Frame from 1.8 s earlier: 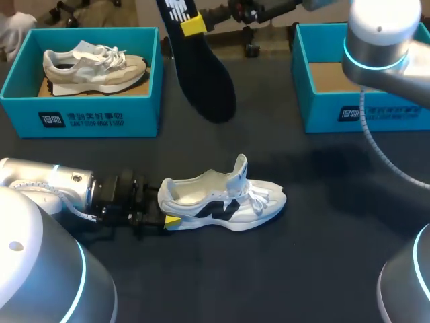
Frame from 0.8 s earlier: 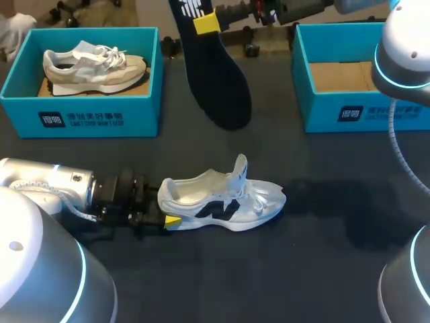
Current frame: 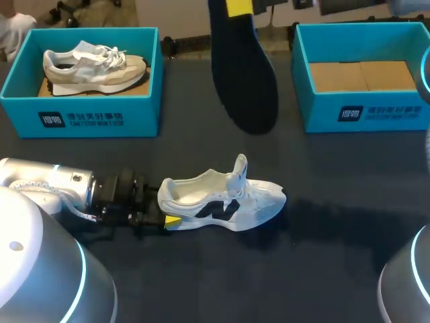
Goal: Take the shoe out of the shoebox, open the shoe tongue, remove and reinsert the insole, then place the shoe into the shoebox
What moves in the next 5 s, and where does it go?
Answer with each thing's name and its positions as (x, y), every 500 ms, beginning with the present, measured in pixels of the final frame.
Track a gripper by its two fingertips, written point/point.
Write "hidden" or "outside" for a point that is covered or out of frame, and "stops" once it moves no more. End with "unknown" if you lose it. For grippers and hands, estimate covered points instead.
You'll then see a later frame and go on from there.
black and blue insole: (241, 59) (255, 72) (261, 87) (270, 94) (276, 99) stops
robot's left gripper: (181, 194)/(180, 219) (181, 194)/(180, 219) (181, 194)/(180, 219) (181, 194)/(180, 219) (181, 194)/(180, 219) (181, 194)/(180, 219) (177, 192)/(174, 220) (169, 187)/(164, 215) (167, 186)/(163, 213) (169, 181)/(167, 209) (173, 173)/(172, 203)
robot's right gripper: (230, 10)/(230, 10) (244, 28)/(244, 28) (247, 44)/(247, 44) (258, 57)/(259, 57) (261, 67)/(262, 67) stops

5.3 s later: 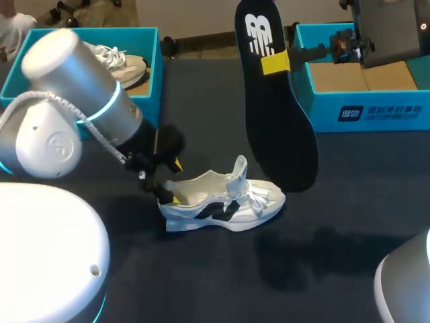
white sneaker with black logo: (222, 201) (222, 201) (222, 201) (222, 201) (222, 201) (222, 201) (222, 201) (221, 199) (218, 193) (216, 188) (216, 186)
robot's left gripper: (178, 173)/(177, 202) (184, 171)/(181, 201) (186, 171)/(183, 203) (186, 172)/(183, 203) (186, 162)/(185, 192) (202, 162)/(200, 190) (212, 172)/(211, 198) (211, 183)/(210, 193) (211, 190)/(211, 191) (211, 176)/(210, 176) (216, 171)/(214, 171)

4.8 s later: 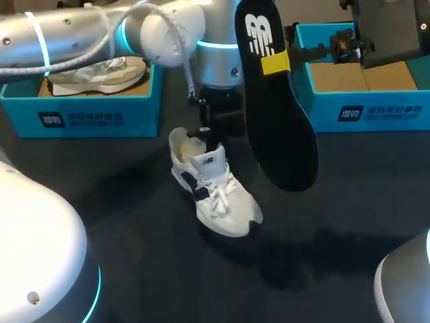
white sneaker with black logo: (214, 184) (218, 189) (221, 194) (225, 199) (223, 212) (222, 217) stops
black and blue insole: (276, 102) (276, 102) (276, 102) (276, 102) (276, 102) (276, 102) (276, 102) (276, 102) (276, 102) (283, 98) (309, 89)
robot's left gripper: (216, 171)/(215, 171) (216, 170)/(214, 170) (225, 171)/(224, 171) (233, 186)/(232, 186) (232, 201)/(231, 200) (239, 207)/(230, 205) (257, 189)/(223, 188) (262, 150)/(226, 155) (263, 110)/(225, 121) (253, 102)/(214, 117) (252, 102)/(214, 118)
robot's right gripper: (263, 68)/(263, 68) (263, 68)/(263, 68) (263, 68)/(263, 68) (263, 68)/(263, 68) (263, 68)/(263, 68) (263, 68)/(263, 68) (263, 68)/(263, 68) (263, 68)/(263, 68) (263, 68)/(263, 68) (266, 65)/(267, 65) (303, 50)/(303, 51)

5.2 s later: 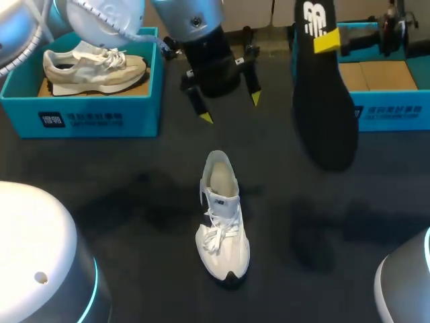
black and blue insole: (324, 85) (331, 75) (321, 73) (311, 70) (295, 69) (275, 68) (269, 65) (272, 61) (267, 60) (263, 61) (263, 62)
robot's left gripper: (252, 102)/(213, 119) (261, 66)/(228, 94) (255, 47)/(230, 81) (249, 39)/(234, 74) (249, 40)/(245, 74) (261, 44)/(263, 78) (264, 56)/(264, 74) (268, 64)/(268, 67) (263, 62)/(263, 65) (259, 63)/(260, 65) (259, 63)/(259, 65)
robot's right gripper: (316, 48)/(316, 48) (322, 38)/(322, 38) (319, 31)/(319, 32) (306, 30)/(306, 31) (288, 36)/(288, 37) (263, 36)/(263, 37) (261, 35)/(261, 36) (264, 34)/(264, 36) (284, 27)/(285, 57) (318, 37)/(313, 70) (331, 41)/(325, 74)

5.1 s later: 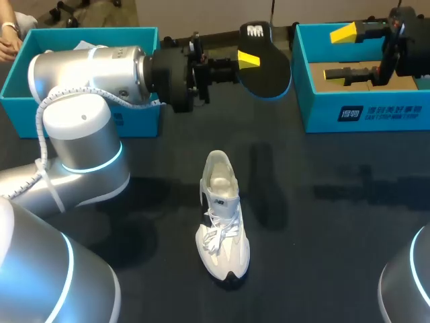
black and blue insole: (263, 62) (257, 64) (253, 62) (252, 60) (252, 67) (253, 75) (254, 81) (256, 86) (259, 88) stops
robot's left gripper: (260, 64)/(260, 67) (252, 62)/(252, 66) (249, 54)/(249, 57) (249, 51)/(250, 54) (250, 54)/(250, 55) (251, 52)/(251, 51) (252, 58)/(252, 56) (254, 63)/(254, 60) stops
robot's right gripper: (330, 41)/(324, 74) (330, 41)/(325, 74) (330, 41)/(324, 74) (330, 41)/(325, 74) (330, 41)/(324, 74) (330, 41)/(324, 74) (323, 30)/(327, 62) (309, 16)/(327, 47) (288, 6)/(322, 31) (269, 11)/(314, 25) (261, 16)/(312, 21)

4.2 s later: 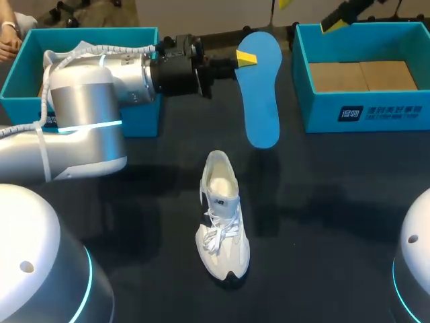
robot's right gripper: (280, 8)/(319, 28) (264, 12)/(311, 22) (257, 21)/(308, 24) (243, 30)/(293, 31) (240, 32)/(289, 32) (247, 23)/(296, 27) (273, 27)/(319, 38) (303, 34)/(340, 53) (314, 42)/(340, 67) (322, 54)/(334, 83) (324, 61)/(327, 92)

